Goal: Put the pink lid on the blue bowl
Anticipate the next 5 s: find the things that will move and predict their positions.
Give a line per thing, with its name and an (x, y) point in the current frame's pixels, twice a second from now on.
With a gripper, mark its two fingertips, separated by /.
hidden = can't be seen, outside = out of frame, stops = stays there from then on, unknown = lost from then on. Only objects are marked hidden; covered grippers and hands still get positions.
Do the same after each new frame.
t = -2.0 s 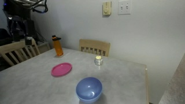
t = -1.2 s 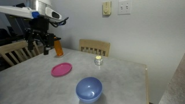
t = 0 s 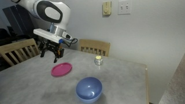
pink lid: (62, 70) (62, 70) (62, 70) (62, 70) (62, 70) (62, 70) (62, 69) (65, 68) (67, 67) (70, 68) (73, 73)
gripper: (55, 63)/(43, 58) (56, 67)/(48, 61) (60, 65)/(55, 60) (64, 70)/(59, 65) (65, 70)/(60, 66) (72, 73)/(64, 70) (73, 72)/(69, 70) (73, 71)/(72, 70) (74, 68)/(73, 68) (78, 67)/(77, 67) (85, 71)/(84, 70)

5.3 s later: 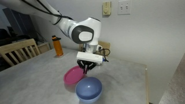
pink lid: (75, 75) (68, 77) (76, 78) (80, 81) (83, 84) (87, 85) (89, 86) (87, 87) (85, 87) stops
gripper: (86, 73)/(84, 73) (79, 75)/(77, 75) (90, 76)/(88, 76) (97, 84)/(95, 84) (99, 88)/(97, 87) (102, 87)/(100, 86) (105, 89)/(103, 88) (102, 92)/(100, 91) (100, 92)/(98, 91) (101, 90)/(94, 87) (109, 86)/(95, 78)

